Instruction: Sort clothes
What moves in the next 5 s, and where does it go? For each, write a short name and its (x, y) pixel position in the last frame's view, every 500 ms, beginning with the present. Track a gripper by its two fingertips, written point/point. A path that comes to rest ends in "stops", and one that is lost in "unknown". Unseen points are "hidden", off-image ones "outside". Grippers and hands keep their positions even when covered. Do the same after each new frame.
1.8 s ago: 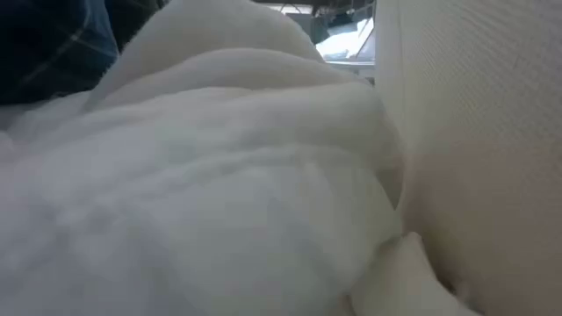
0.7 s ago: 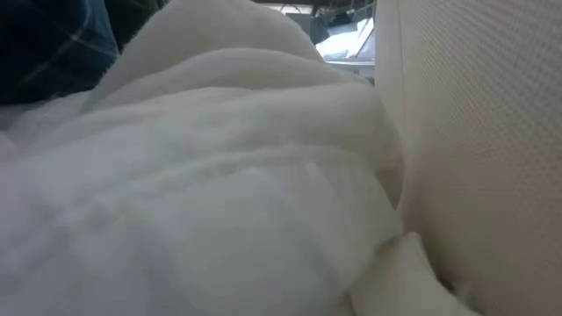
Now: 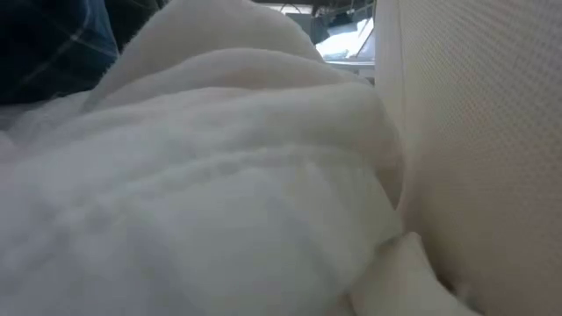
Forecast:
blue plaid garment: (53, 48) (53, 48) (53, 48) (53, 48) (53, 48) (53, 48) (53, 48) (53, 48) (54, 48) (57, 48) (64, 48)

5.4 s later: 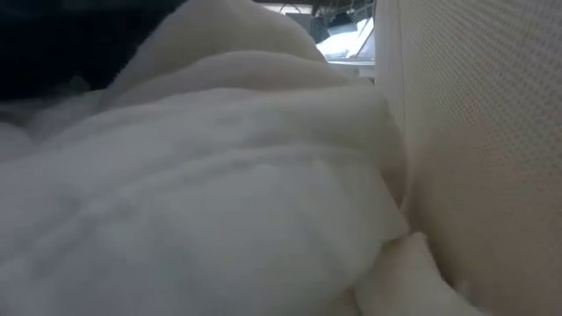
blue plaid garment: (75, 48) (92, 61) (88, 61) (88, 61) (88, 61) (88, 61) (89, 61) (88, 60) (90, 59) (97, 58) (119, 52)
right gripper: outside (228, 75)/(255, 79) (211, 70)/(237, 75) (211, 70)/(237, 75) (211, 70)/(237, 75) (212, 70)/(236, 75) (214, 70)/(231, 75) (209, 70)/(221, 75) (204, 65)/(213, 69) (197, 52)/(206, 56) (193, 44)/(202, 48)

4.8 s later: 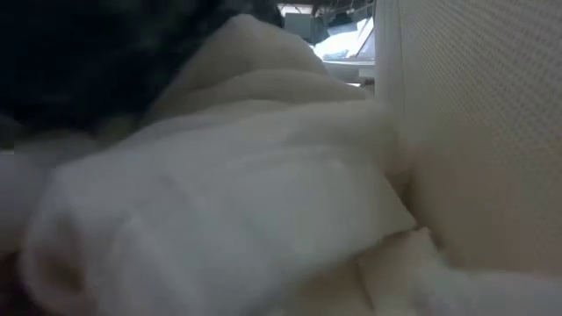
blue plaid garment: (101, 57) (145, 45) (263, 39) (334, 39) (343, 39) (353, 26) hidden hidden hidden hidden hidden
dark green garment: hidden hidden (167, 60) (173, 61) (182, 63) (195, 60) stops
right gripper: (193, 44)/(202, 48) outside outside outside outside outside outside outside outside outside (321, 79)/(342, 79)

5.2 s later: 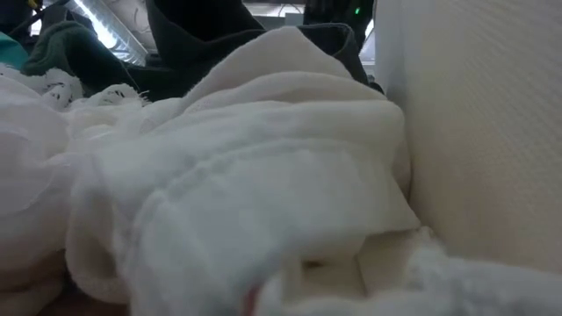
right gripper: (321, 79)/(342, 79) (327, 60)/(347, 60) (334, 42)/(351, 42) (338, 31)/(353, 31) outside outside outside (347, 57)/(367, 54) (340, 73)/(361, 72) (331, 90)/(353, 90) (337, 97)/(359, 97)

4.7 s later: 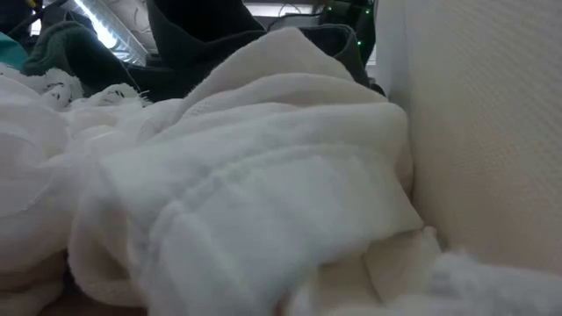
right gripper: (329, 92)/(351, 92) (342, 101)/(364, 101) (344, 101)/(366, 101) outside outside outside outside outside outside outside outside

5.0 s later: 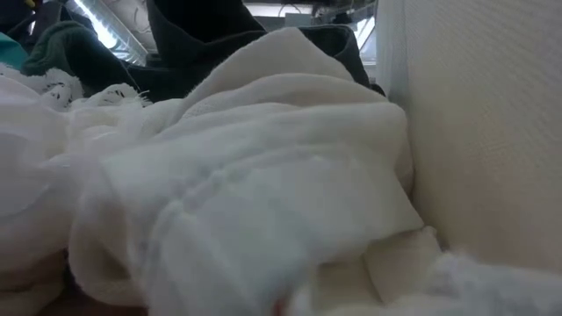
left gripper: outside (136, 61)/(105, 83) (130, 61)/(102, 83) (128, 63)/(101, 83) (128, 63)/(101, 83) (134, 29)/(136, 47) (143, 14)/(127, 31) (101, 18)/(67, 27) (26, 25)/(12, 25) (77, 19)/(43, 44) (93, 5)/(56, 52)
right gripper: outside (246, 9)/(289, 11) outside outside (139, 25)/(167, 35) (130, 12)/(151, 37) (180, 40)/(209, 50) (197, 62)/(227, 67) (194, 66)/(225, 70) (183, 69)/(210, 74) (145, 70)/(171, 82)

